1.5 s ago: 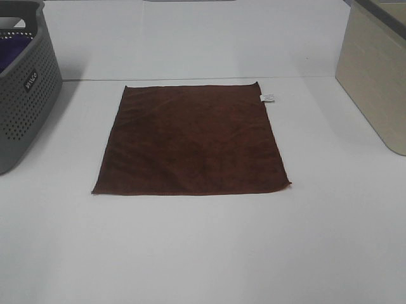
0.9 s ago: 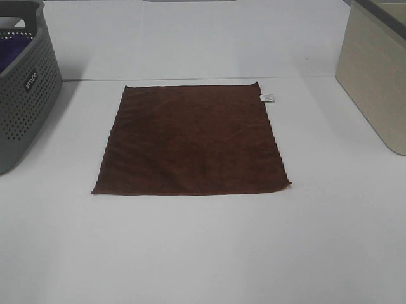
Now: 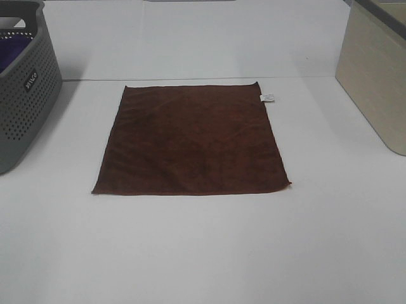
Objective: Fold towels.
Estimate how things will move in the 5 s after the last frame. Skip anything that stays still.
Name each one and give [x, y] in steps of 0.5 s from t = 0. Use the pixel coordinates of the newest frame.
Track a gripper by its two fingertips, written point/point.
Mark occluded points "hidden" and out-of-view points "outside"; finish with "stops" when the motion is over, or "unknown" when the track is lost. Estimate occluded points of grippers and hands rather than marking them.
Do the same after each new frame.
left gripper: outside outside outside outside outside outside outside outside outside [58, 147]/[13, 174] [79, 145]/[38, 169]
right gripper: outside outside outside outside outside outside outside outside outside [341, 144]/[386, 154] [321, 138]/[365, 149]

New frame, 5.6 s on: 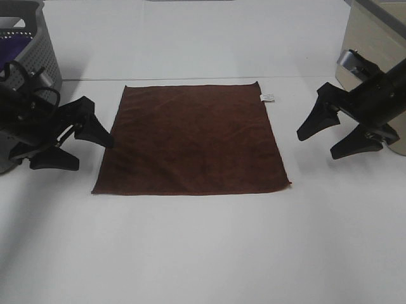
brown towel: [193, 140] [194, 140] [198, 140] [198, 141] [196, 149] [195, 149] [195, 144] [195, 134] stops
left gripper: [113, 144]/[78, 166] [130, 153]/[99, 174] [148, 156]/[124, 169] [138, 172]/[133, 174] [125, 187]/[119, 190] [123, 162]/[118, 166] [127, 123]/[123, 126] [135, 106]/[130, 110] [140, 118]/[131, 123] [144, 109]/[113, 122] [133, 120]/[101, 134]
right gripper: [299, 137]/[332, 155] [286, 147]/[314, 165] [272, 148]/[294, 163] [262, 162]/[273, 164] [274, 176]/[282, 177] [273, 155]/[280, 156] [268, 120]/[274, 121] [266, 111]/[271, 112] [260, 119]/[270, 123] [252, 106]/[281, 121] [263, 108]/[296, 122]

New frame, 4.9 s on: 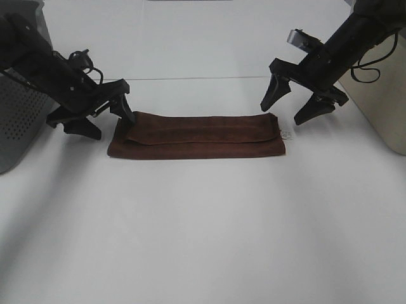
brown towel: [197, 137] [183, 134] [170, 131] [172, 130] [183, 132] [194, 134] [197, 135] [197, 135] [218, 133] [221, 134] [222, 135]
left gripper: [134, 121]/[100, 136] [128, 111]/[106, 121] [123, 101]/[112, 106] [143, 95]/[136, 98] [178, 85]/[160, 97] [213, 75]/[184, 96] [171, 60]/[141, 80] [158, 65]/[127, 84] [159, 68]/[128, 86] stops
right gripper: [263, 108]/[296, 122] [263, 109]/[297, 122] [264, 110]/[298, 123] [263, 110]/[297, 123] [255, 103]/[286, 120] [246, 97]/[276, 118] [181, 92]/[210, 114] [167, 108]/[200, 123] [208, 111]/[239, 124] [215, 108]/[246, 123] [224, 112]/[256, 127]

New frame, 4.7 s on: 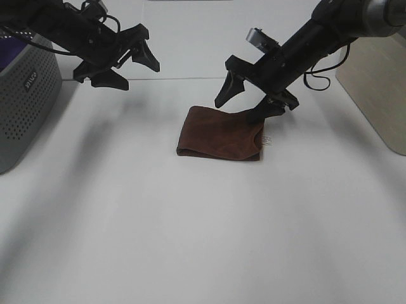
left gripper: [159, 70]/[128, 87] [158, 70]/[128, 88] [154, 65]/[121, 79] outside outside outside outside outside outside outside outside
right gripper: [216, 105]/[248, 119] [230, 116]/[262, 130] [239, 81]/[273, 94] [267, 73]/[311, 70] [316, 102]/[371, 89] outside outside outside outside outside outside

